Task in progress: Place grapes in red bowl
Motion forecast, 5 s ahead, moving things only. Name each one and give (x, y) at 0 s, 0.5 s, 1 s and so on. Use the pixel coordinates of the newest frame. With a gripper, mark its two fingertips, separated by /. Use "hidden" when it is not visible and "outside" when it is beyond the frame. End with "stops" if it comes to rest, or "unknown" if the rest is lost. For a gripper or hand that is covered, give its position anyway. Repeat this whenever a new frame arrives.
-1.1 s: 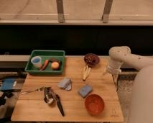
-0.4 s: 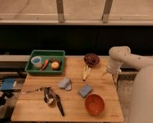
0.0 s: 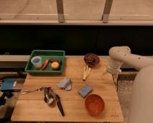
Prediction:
robot's right gripper: (102, 77)/(116, 81) (102, 77)/(116, 81) (102, 77)/(116, 81) (102, 72)/(115, 75) (95, 64)/(108, 66) (92, 60)/(105, 61) (95, 62)/(107, 65) (91, 59)/(102, 62) (87, 59)/(97, 61) (86, 60)/(96, 63) (87, 60)/(95, 63)

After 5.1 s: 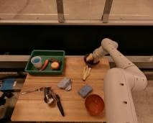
bunch of red grapes: (90, 60) (90, 60) (90, 60) (91, 59) (94, 59) (100, 64) (103, 71) (100, 78) (99, 80) (99, 86) (97, 95)
robot's right gripper: (88, 60)/(94, 62) (91, 61)/(92, 61) (93, 60)/(93, 60) (94, 56)/(94, 57) (97, 54)/(97, 54) (103, 60)/(104, 60) (107, 66)/(108, 66) (106, 73)/(106, 74) (103, 77)/(104, 77) (103, 77)/(104, 77) (102, 84)/(103, 84)

